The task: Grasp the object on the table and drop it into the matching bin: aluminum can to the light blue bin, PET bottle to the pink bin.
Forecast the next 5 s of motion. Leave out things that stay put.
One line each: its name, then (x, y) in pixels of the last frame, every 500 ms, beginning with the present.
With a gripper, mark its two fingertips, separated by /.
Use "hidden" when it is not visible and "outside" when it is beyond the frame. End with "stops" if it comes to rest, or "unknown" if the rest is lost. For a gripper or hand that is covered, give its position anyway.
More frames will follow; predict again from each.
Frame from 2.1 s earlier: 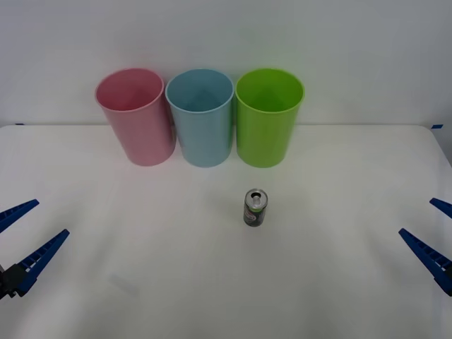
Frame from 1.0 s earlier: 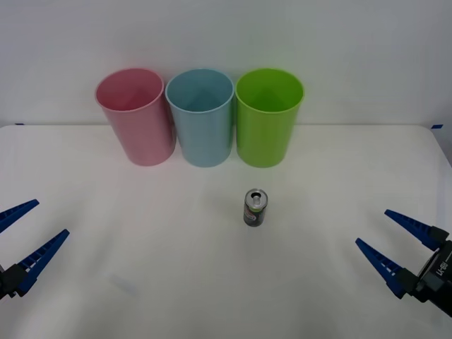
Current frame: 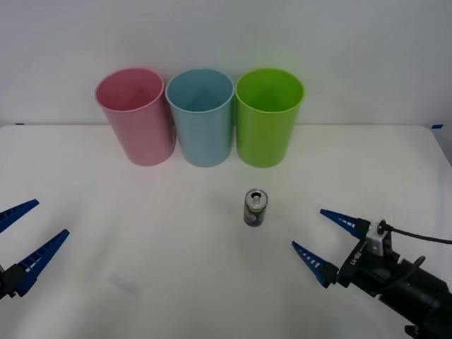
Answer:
black aluminum soda can: (255, 207) (255, 207) (255, 207) (255, 207) (255, 207) (252, 208) (252, 206) (267, 197) (278, 178) (278, 146) (261, 102)
robot's right gripper: (298, 241)/(324, 212) (267, 237)/(294, 209) (245, 228)/(272, 202) (233, 220)/(261, 195) (228, 217)/(256, 192) (238, 208)/(247, 200) (242, 203)/(244, 201) (256, 191)/(258, 189) (264, 171)/(266, 170) (263, 139)/(265, 137) (245, 94)/(247, 92)

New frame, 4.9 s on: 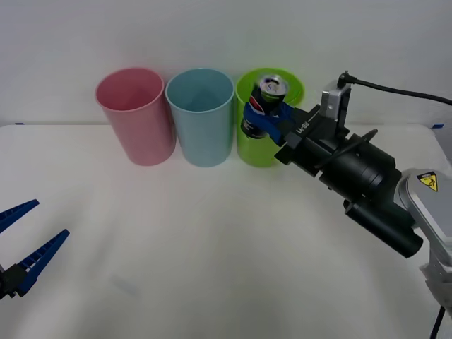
black aluminum soda can: (264, 107) (240, 77) (215, 62) (199, 58) (194, 54) (194, 53) hidden hidden hidden hidden hidden
robot's right gripper: (249, 99)/(251, 97) (226, 68)/(228, 67) (202, 55)/(205, 54) (185, 52)/(187, 51) (184, 47)/(187, 47) (179, 48)/(194, 44) (166, 52)/(207, 40) (184, 71)/(223, 54) (221, 118)/(257, 93) (263, 161)/(295, 131) (307, 198)/(337, 166)

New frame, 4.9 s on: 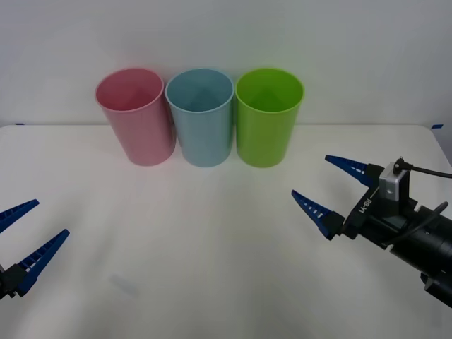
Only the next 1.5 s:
robot's right gripper: (297, 190)/(327, 159) (333, 220)/(362, 184) (362, 252)/(387, 213) (374, 269)/(399, 229)

